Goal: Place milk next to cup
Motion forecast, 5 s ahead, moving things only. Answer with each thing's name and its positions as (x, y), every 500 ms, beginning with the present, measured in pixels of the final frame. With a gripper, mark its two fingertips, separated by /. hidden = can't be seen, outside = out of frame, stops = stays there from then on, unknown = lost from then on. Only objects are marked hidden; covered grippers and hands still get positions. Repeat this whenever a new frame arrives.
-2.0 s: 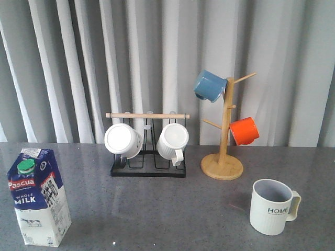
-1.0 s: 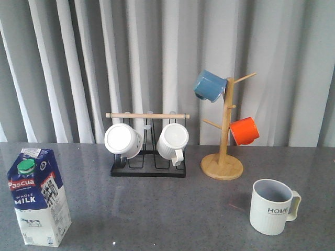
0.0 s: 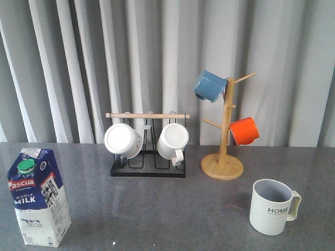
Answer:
robot's right gripper: outside outside outside outside (334, 180)/outside (307, 215)/(334, 213) (324, 227)/outside (314, 225)/outside (308, 222)/(333, 223) (305, 229)/(329, 230) (305, 227)/(329, 228)

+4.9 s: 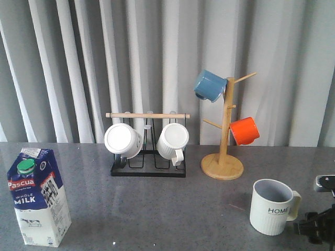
white HOME mug: (273, 207) (273, 207) (273, 207) (266, 203) (217, 183) (197, 190) (198, 216) (198, 233) stops
robot's right gripper: (305, 228)/(329, 228) (300, 225)/(323, 226) (301, 222)/(323, 223) (282, 205)/(295, 204) (256, 159)/(257, 159) (218, 209)/(218, 209) (221, 231)/(225, 229) (223, 222)/(237, 217) (285, 227)/(289, 224) outside outside

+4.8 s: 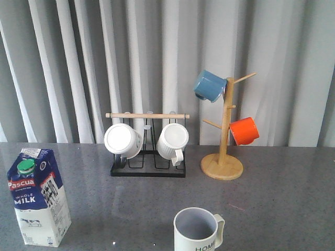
blue and white milk carton: (39, 198) (39, 198) (39, 198) (39, 198) (39, 198) (39, 198) (39, 198) (39, 198) (39, 198) (39, 197) (73, 163)
robot's left gripper: outside outside outside outside/(14, 98) outside/(14, 98) outside/(22, 105) (1, 153)/(31, 152) (3, 171)/(33, 169) (9, 176)/(38, 176) (20, 182)/(38, 182) (38, 147)/(54, 145)

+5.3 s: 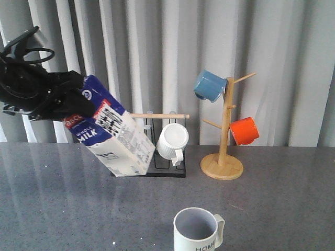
blue and white milk carton: (109, 128) (141, 164) (148, 190) (148, 202) stops
robot's left gripper: (81, 118)/(94, 113) (118, 148)/(133, 147) (132, 172)/(147, 173) (132, 184)/(146, 185) (134, 184)/(148, 185) (129, 182)/(151, 183) (119, 157)/(143, 157) (62, 88)/(68, 88) outside outside outside

